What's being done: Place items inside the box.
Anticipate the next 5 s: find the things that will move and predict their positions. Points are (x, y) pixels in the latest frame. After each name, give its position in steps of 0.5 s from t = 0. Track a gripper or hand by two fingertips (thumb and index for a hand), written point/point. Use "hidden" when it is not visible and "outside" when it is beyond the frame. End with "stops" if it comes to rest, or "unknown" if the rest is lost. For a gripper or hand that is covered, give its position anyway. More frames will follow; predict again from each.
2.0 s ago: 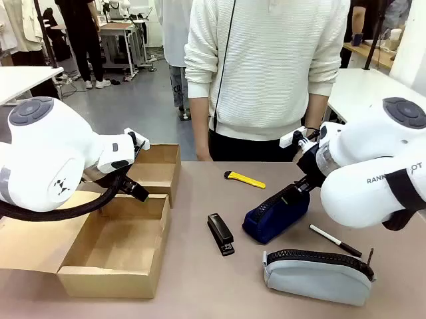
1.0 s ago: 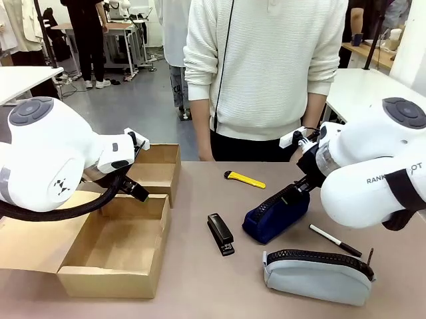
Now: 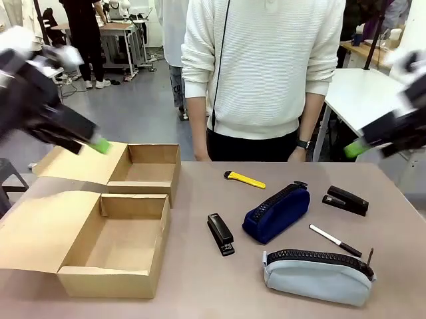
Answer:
black stapler: (345, 201) (345, 201) (345, 201) (345, 201) (345, 201) (345, 201) (322, 199) (265, 190) (208, 181) (151, 173) (140, 171)
hand on the left: (212, 166)/(207, 175) (214, 166)/(209, 175) (213, 166)/(208, 175) (211, 167)/(207, 175) (210, 167)/(205, 175) (208, 165)/(204, 175) (202, 166)/(196, 175) (185, 167)/(175, 176) (167, 169)/(154, 178) (150, 171)/(133, 179) (156, 169)/(143, 177)
hand on the right: (286, 165)/(292, 174) (286, 165)/(291, 174) (285, 165)/(290, 174) (283, 164)/(288, 172) (284, 163)/(290, 169) (333, 193)/(356, 203) (326, 199)/(339, 210) (308, 187)/(318, 197) (290, 175)/(298, 184) (272, 164)/(278, 171) (268, 162)/(274, 170)
robot's left gripper: (110, 151)/(86, 149) outside outside stops
robot's right gripper: (384, 155)/(353, 151) outside outside outside outside outside/(419, 153) outside outside outside outside (382, 191)/(363, 179)

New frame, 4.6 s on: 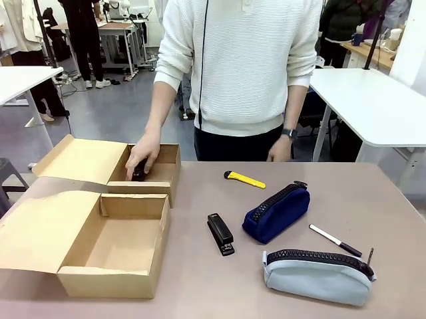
yellow utility knife: (245, 179) (245, 179) (245, 179) (245, 179) hidden hidden hidden hidden hidden hidden (136, 162)
hand on the left: (146, 171)/(128, 179) (158, 168)/(146, 176) (170, 164)/(164, 173) (177, 161)/(173, 172) (183, 160)/(178, 172) (206, 160)/(201, 172) (241, 161)/(234, 172) (239, 162)/(231, 172) (238, 162)/(228, 171) (183, 160)/(172, 165) (140, 159)/(127, 161)
robot's right gripper: outside (360, 201)/(340, 194) (329, 206)/(303, 206) (264, 218)/(229, 220) (247, 221)/(216, 229) (240, 227)/(211, 235) (237, 239)/(208, 248) (225, 245)/(220, 247) (228, 243)/(217, 247) (228, 243)/(217, 247) (228, 233)/(217, 238)

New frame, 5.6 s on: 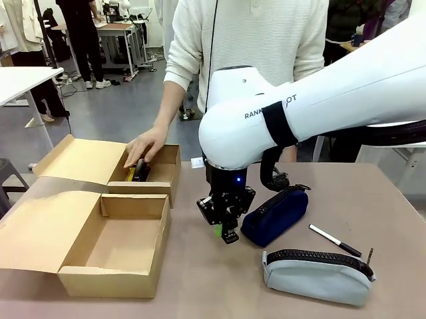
black stapler: (225, 221) (191, 229) (114, 247) (112, 238) (110, 239) (112, 242) (115, 246) (120, 248) stops
hand on the left: (146, 161)/(128, 166) (204, 144)/(200, 151) outside outside outside outside outside outside outside outside outside
hand on the right: (280, 164)/(285, 172) (277, 164)/(282, 172) outside outside outside outside outside outside (270, 161)/(282, 168) (276, 203)/(290, 209) outside
robot's right gripper: (232, 230)/(220, 233) (208, 238)/(193, 240) (125, 256)/(107, 252) (120, 243)/(105, 241) (121, 245)/(106, 243) (124, 248)/(110, 246) (133, 247)/(96, 242) (131, 243)/(93, 238) (123, 237)/(79, 234) (132, 252)/(80, 253) (132, 249)/(80, 250)

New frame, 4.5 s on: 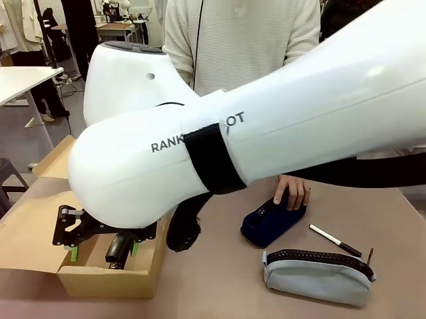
navy blue pencil case: (275, 216) hidden hidden (159, 147) (155, 164) (158, 168) stops
hand on the left: outside outside outside (158, 135)/(144, 142) (154, 152)/(140, 161) (159, 160)/(144, 168) (190, 140)/(184, 149) (192, 146)/(190, 157) (178, 161)/(175, 172) (175, 164)/(172, 174) (174, 164)/(171, 174)
hand on the right: (276, 203)/(290, 209) outside outside (259, 150)/(264, 157) (275, 162)/(280, 171) (277, 164)/(283, 173) (274, 164)/(280, 173) (269, 164)/(275, 173) stops
robot's right gripper: (132, 252)/(80, 253) (132, 249)/(80, 250) (150, 244)/(98, 241) (178, 216)/(133, 200) (178, 216)/(133, 200) (186, 205)/(145, 181) (238, 198)/(203, 171) (382, 151)/(386, 99) outside outside outside

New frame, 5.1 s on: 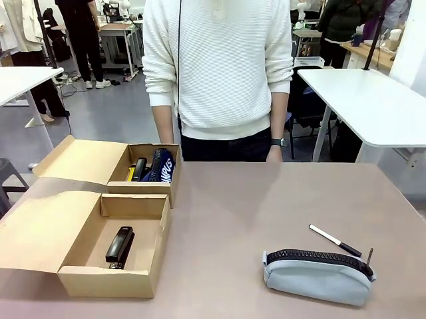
white marker with black cap: (335, 241) (335, 241) (335, 241) (336, 237) (316, 204) (260, 162) (198, 161) (136, 160) (133, 166) (130, 171) (129, 172)
hand on the left: (174, 163)/(170, 173) (178, 163)/(174, 173) (188, 163)/(184, 172) (195, 163)/(190, 172) (205, 161)/(200, 169) (206, 158)/(199, 164) (176, 152)/(171, 160) (146, 147)/(142, 156) (184, 143)/(181, 151) (223, 138)/(221, 145) (208, 149)/(206, 157)
hand on the right: (266, 164)/(272, 173) (261, 161)/(268, 168) (300, 202)/(317, 214) (326, 229)/(343, 244) (309, 205)/(318, 216) (277, 161)/(282, 168) (273, 156)/(274, 164) (268, 150)/(267, 160) (270, 157)/(272, 166) (272, 163)/(277, 171) (268, 164)/(274, 172)
robot's right gripper: outside outside (409, 190)/(397, 163) outside outside outside (411, 204)/(408, 194) (338, 214)/(329, 226) (322, 249)/(315, 268) (322, 273)/(316, 293) (321, 290)/(320, 295)

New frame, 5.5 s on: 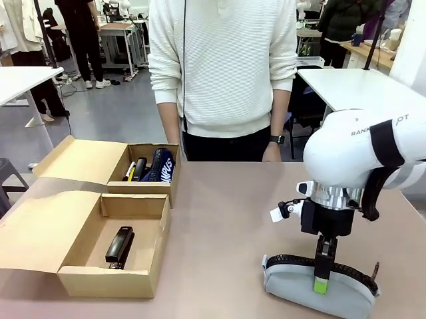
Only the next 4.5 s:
light blue pencil case: (320, 286) (303, 259) (252, 204) (192, 188) (138, 203) (131, 205) (124, 206) (212, 222) (253, 240) (277, 258)
cardboard box with hinged lid: (114, 168) (114, 168) (114, 168) (114, 168) (114, 168) (127, 165) (139, 162) (143, 168) (143, 171) (144, 173)
hand on the left: (180, 163)/(176, 173) (173, 163)/(170, 173) (175, 163)/(171, 173) (166, 154)/(160, 161) (148, 140)/(135, 142) (140, 123)/(129, 124) (131, 106)/(123, 107) (165, 127)/(156, 127) (176, 137)/(169, 139) (178, 140)/(173, 147)
hand on the right: (262, 163)/(268, 171) (264, 164)/(269, 172) outside outside outside outside (123, 131)/(104, 141) (156, 153)/(153, 163) (166, 165)/(168, 174) (169, 173)/(171, 180)
robot's right gripper: (320, 287)/(320, 288) (306, 269)/(304, 269) (234, 173)/(232, 171) (233, 180)/(231, 177) (153, 190)/(150, 188) (136, 201)/(133, 200) (127, 201)/(124, 200) (198, 198)/(194, 196) (254, 233)/(251, 232) (254, 233)/(251, 232)

